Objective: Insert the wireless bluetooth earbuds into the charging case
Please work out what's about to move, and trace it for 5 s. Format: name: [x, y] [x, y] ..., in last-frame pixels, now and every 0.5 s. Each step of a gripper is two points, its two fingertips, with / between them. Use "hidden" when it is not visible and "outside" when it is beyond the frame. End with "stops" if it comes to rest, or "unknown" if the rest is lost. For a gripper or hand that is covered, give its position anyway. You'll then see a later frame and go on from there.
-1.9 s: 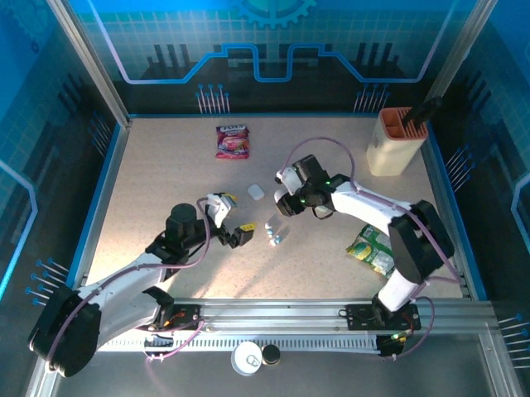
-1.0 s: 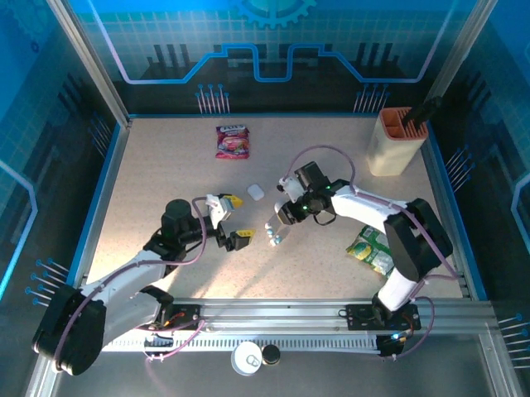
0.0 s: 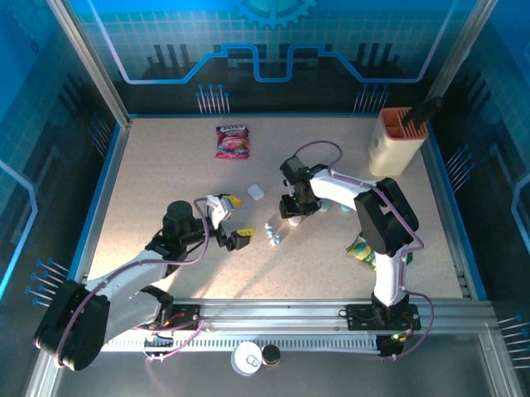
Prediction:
white earbud charging case: [295, 218] [293, 212] [292, 195] [287, 189] [286, 189] [287, 195] [291, 203] [292, 202] [293, 200] [296, 195] [295, 191]
robot's left gripper: [241, 203]/[255, 229] [247, 204]/[261, 223] [263, 198]/[281, 211] [280, 190]/[292, 196] [286, 190]/[290, 192] [286, 198]/[289, 200] [290, 206]/[291, 207] [292, 205]/[292, 205] [291, 201]/[291, 203] [284, 191]/[293, 207] [291, 187]/[301, 206]
robot's right gripper: [287, 216]/[299, 214] [287, 207]/[298, 207] [287, 186]/[296, 189] [282, 184]/[289, 187] [282, 182]/[289, 186] [287, 184]/[298, 182] [293, 201]/[297, 199] [295, 199]/[296, 199] [296, 196]/[297, 196] [307, 191]/[307, 194] [301, 189]/[302, 193]

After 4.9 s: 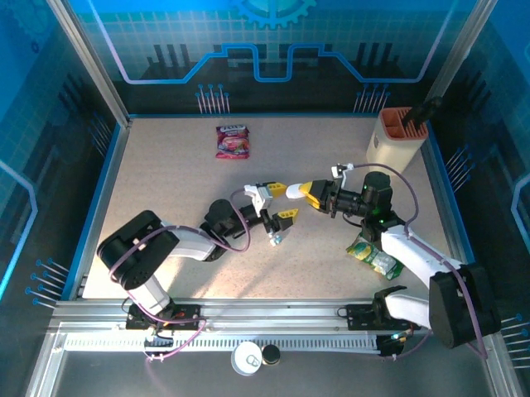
white earbud charging case: [296, 192] [294, 189] [294, 190] [294, 191] [293, 192] [293, 192] [289, 197] [282, 206] [277, 213] [276, 217] [275, 217]
robot's left gripper: [288, 189]/[299, 209] [297, 187]/[304, 202] [298, 189]/[304, 202] [297, 187]/[303, 201] [297, 188]/[302, 200] [297, 189]/[302, 200] [296, 192]/[300, 202] [287, 204]/[290, 214] [285, 212]/[287, 222] [282, 215]/[284, 226] [281, 217]/[282, 228]
robot's right gripper: [302, 189]/[303, 193] [301, 186]/[301, 189] [301, 187]/[301, 190] [301, 188]/[301, 192] [300, 189]/[300, 192] [300, 190]/[300, 193] [303, 187]/[307, 197] [298, 210]/[310, 188] [284, 216]/[294, 190] [284, 206]/[297, 181] [284, 199]/[299, 177]

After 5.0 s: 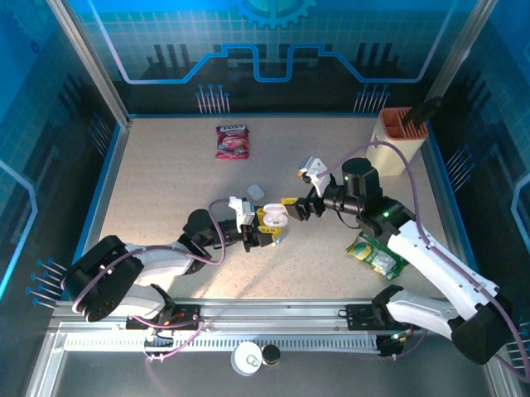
white earbud charging case: [275, 217] [254, 197] [241, 186] [230, 178] [224, 177] [221, 176] stops
robot's left gripper: [281, 217]/[282, 228] [261, 199]/[265, 208] [245, 186]/[250, 194] [234, 179]/[240, 186] [226, 177]/[232, 183] stops
robot's right gripper: [284, 199]/[299, 177] [296, 195]/[314, 178] [282, 219]/[299, 214] [267, 228]/[282, 225] [264, 225]/[271, 224] [270, 225]/[273, 224] [297, 226]/[302, 224] [300, 231]/[312, 224] [300, 227]/[309, 221] [304, 229]/[310, 225] [306, 229]/[309, 226]

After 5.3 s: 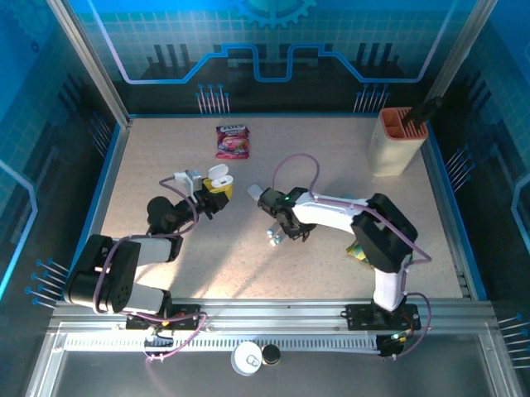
white earbud charging case: [220, 178] [246, 189] [261, 197] [265, 199] [265, 201] [266, 202] [258, 192] [247, 185] [234, 179] [229, 178] [228, 179]
white earbud: hidden hidden [275, 204] [273, 205] [270, 206] [267, 207] [262, 196] [252, 188] [240, 182] [235, 180] [234, 180]
robot's left gripper: [226, 180]/[231, 185] [251, 190]/[255, 198] [268, 198]/[270, 208] [272, 205]/[273, 215] [272, 206]/[273, 216] [272, 204]/[273, 214] [269, 199]/[271, 209] [239, 177]/[245, 184] [234, 179]/[240, 185] stops
robot's right gripper: [304, 227]/[308, 225] [302, 210]/[306, 210] [280, 205]/[283, 203] [273, 207]/[275, 205] [271, 207]/[274, 205] [270, 207]/[276, 203] [274, 209]/[283, 202] [278, 230]/[291, 226] [264, 248]/[274, 245] [267, 248]/[278, 244] [270, 246]/[281, 242]

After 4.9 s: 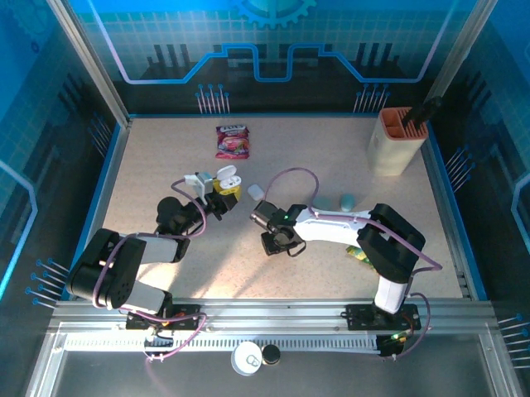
robot's left gripper: [233, 180]/[239, 186] [232, 180]/[238, 186] [232, 180]/[238, 186] [232, 181]/[238, 187] [232, 181]/[238, 187] [232, 181]/[238, 187] [222, 179]/[229, 184] stops
robot's right gripper: [272, 247]/[283, 243] [272, 239]/[282, 236] [272, 237]/[281, 235] [273, 236]/[283, 235] [267, 237]/[277, 235] [274, 240]/[282, 237] [266, 241]/[276, 231] [273, 241]/[281, 232] [275, 235]/[283, 227] [278, 236]/[282, 231] [279, 235]/[281, 231]

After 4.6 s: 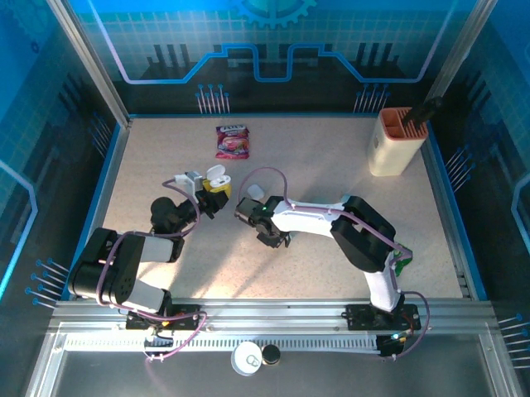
white earbud charging case: [219, 178] [228, 182] [236, 186] [246, 189] [257, 191] stops
white earbud: [225, 179] [234, 184] [242, 188] [249, 191] hidden hidden hidden hidden hidden hidden hidden
robot's left gripper: [223, 180]/[229, 185] [223, 180]/[229, 185] [227, 182]/[233, 188] [251, 191]/[257, 199] [260, 191]/[266, 200] stops
robot's right gripper: [279, 236]/[283, 231] [279, 235]/[281, 231] [274, 216]/[277, 214] [259, 196]/[261, 194] [254, 196]/[256, 195] [252, 193]/[255, 192] [252, 193]/[254, 192] [254, 192]/[259, 192] stops

